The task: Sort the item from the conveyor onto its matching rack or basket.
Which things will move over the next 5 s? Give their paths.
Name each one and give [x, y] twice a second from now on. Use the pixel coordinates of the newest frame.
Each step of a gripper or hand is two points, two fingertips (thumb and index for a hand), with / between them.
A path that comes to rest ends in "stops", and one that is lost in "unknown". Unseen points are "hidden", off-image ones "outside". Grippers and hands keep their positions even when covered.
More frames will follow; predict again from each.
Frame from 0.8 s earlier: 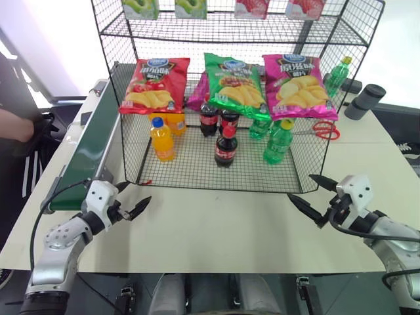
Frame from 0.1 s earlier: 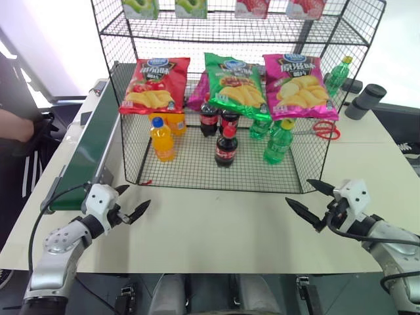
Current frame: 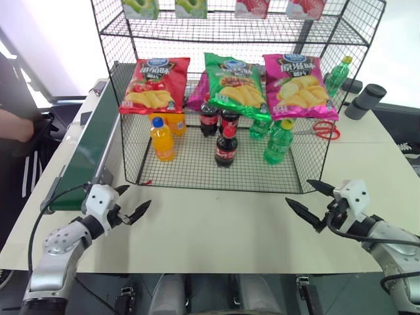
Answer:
cola bottle with red cap: [226, 147] [226, 147] [226, 147] [226, 147] [127, 117] [36, 64] [79, 59] [114, 58] [108, 72] [98, 83] [86, 107]
left gripper: [130, 185]/[152, 199] [128, 184]/[150, 199] [130, 179]/[152, 192] [131, 176]/[153, 191] [132, 174]/[154, 189] [133, 173]/[154, 188] [86, 166]/[115, 172] [50, 162]/[84, 159] [54, 162]/[89, 159] stops
right gripper: [285, 198]/[306, 180] [283, 197]/[304, 179] [279, 190]/[301, 173] [277, 190]/[299, 173] [275, 190]/[297, 172] [274, 190]/[295, 171] [262, 185]/[283, 165] [244, 182]/[263, 160] [229, 180]/[249, 157] stops
human hand: outside outside [123, 173]/[136, 175] [227, 125]/[245, 118] [108, 85]/[127, 85] [5, 25]/[21, 26] [56, 28]/[71, 27] [94, 31]/[112, 28] [13, 33]/[33, 25] outside outside

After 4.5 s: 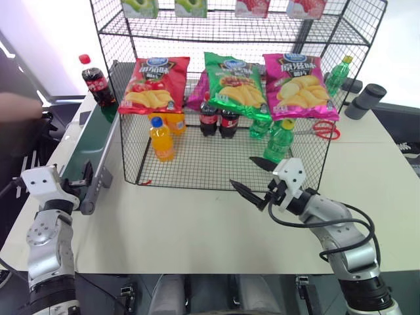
cola bottle with red cap: [98, 83] [86, 107] [74, 131] [60, 156] [54, 163] [133, 165] [199, 173] [219, 179] [230, 166] [228, 151] [227, 146]
left gripper: [56, 163]/[89, 159] [56, 164]/[89, 161] [57, 165]/[89, 162] [57, 165]/[88, 162] [52, 165]/[83, 162] [134, 168]/[158, 178] [203, 174]/[214, 197] [224, 172]/[232, 206] [203, 177]/[215, 204] [176, 172]/[193, 192] [166, 168]/[186, 186]
right gripper: [229, 179]/[249, 157] [228, 181]/[247, 159] [226, 183]/[245, 161] [224, 185]/[243, 163] [224, 187]/[242, 164] [214, 189]/[229, 164] [204, 191]/[222, 163] [203, 190]/[220, 164] [213, 171]/[234, 154] [215, 151]/[236, 142] [212, 143]/[239, 135]

